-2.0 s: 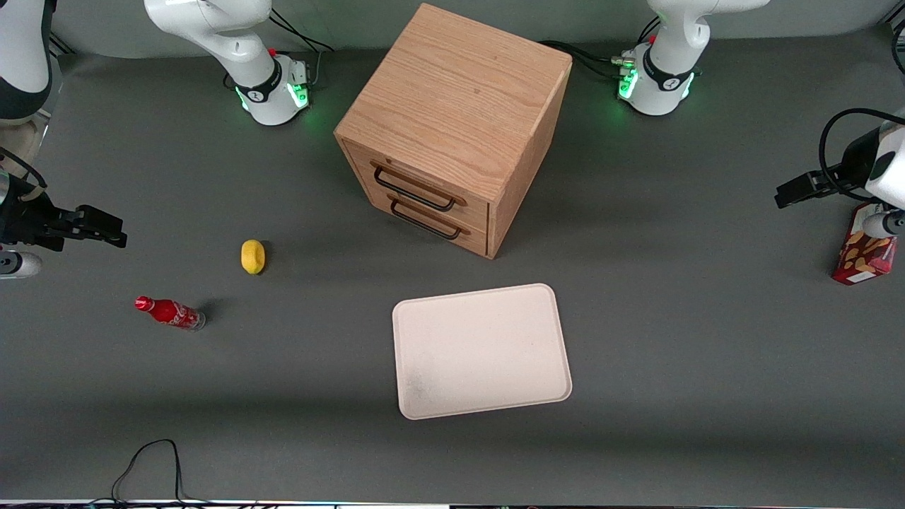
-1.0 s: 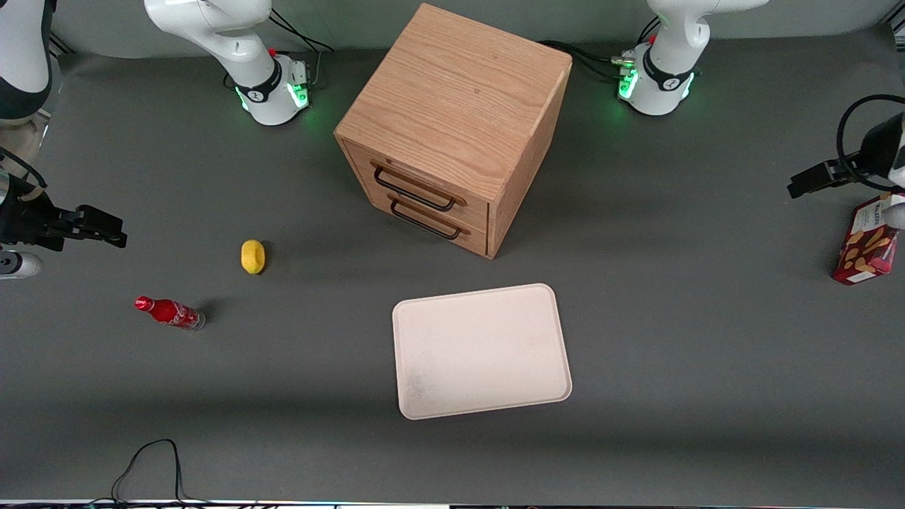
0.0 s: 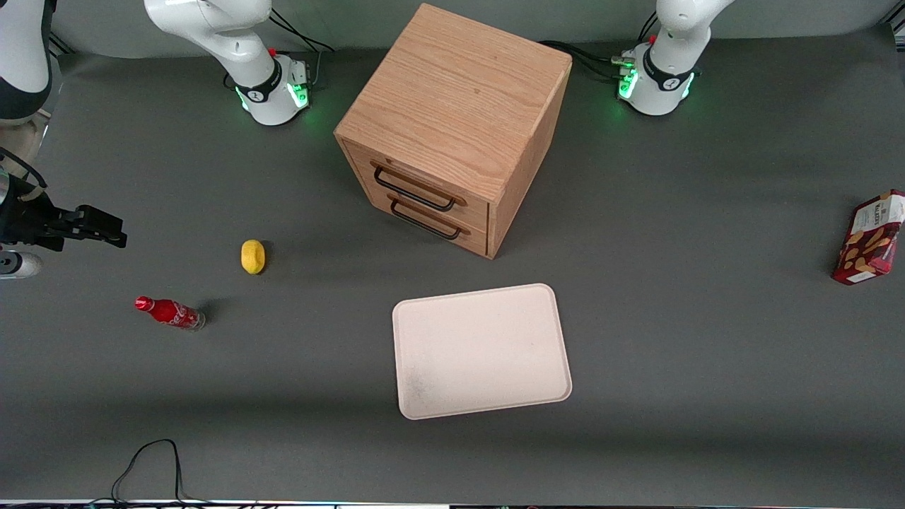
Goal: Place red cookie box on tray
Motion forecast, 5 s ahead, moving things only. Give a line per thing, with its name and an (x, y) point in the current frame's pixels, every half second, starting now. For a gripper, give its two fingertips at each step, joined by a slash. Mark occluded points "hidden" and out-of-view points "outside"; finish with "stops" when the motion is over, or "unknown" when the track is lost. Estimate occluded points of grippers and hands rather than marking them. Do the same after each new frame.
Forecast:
red cookie box: (868, 239) (868, 239) (868, 239) (868, 239) (868, 239) (868, 239) (868, 239) (871, 235) (874, 231) (902, 213) hidden
gripper: outside outside outside outside (879, 212)/outside (865, 219)/(902, 240) (867, 223)/(894, 238) (878, 232)/(879, 232) (888, 225)/(889, 225) outside outside

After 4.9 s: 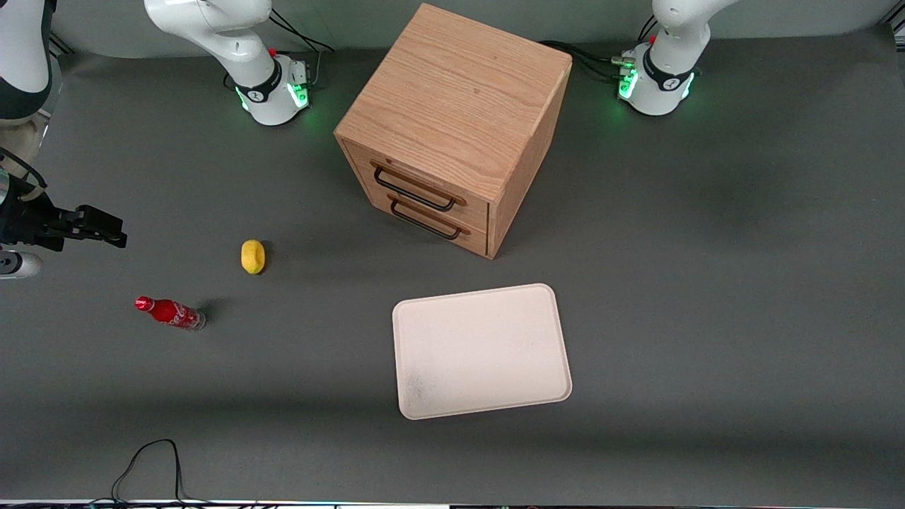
red cookie box: hidden (768, 226) (677, 274) (583, 326) (556, 344) (551, 348) stops
gripper: outside (844, 199)/(846, 199) (667, 274)/(669, 274) (573, 324)/(574, 323) (553, 343)/(554, 342) (552, 345)/(553, 344) (544, 346)/(558, 343) (533, 349)/(573, 340) (537, 350)/(577, 341) (596, 336)/(640, 323) (687, 282)/(739, 273)

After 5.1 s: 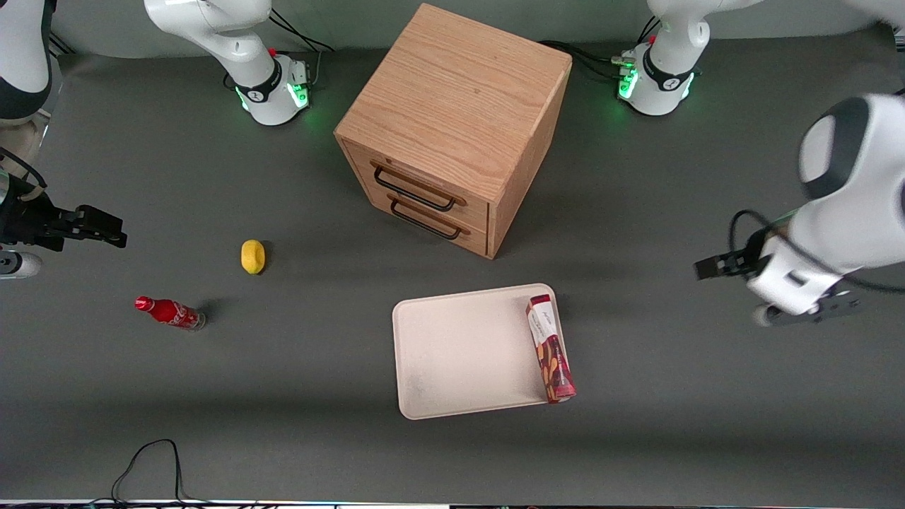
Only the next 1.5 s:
gripper: (701, 274)/(752, 265) (783, 212)/(840, 197) (788, 204)/(845, 189) (792, 198)/(848, 182)

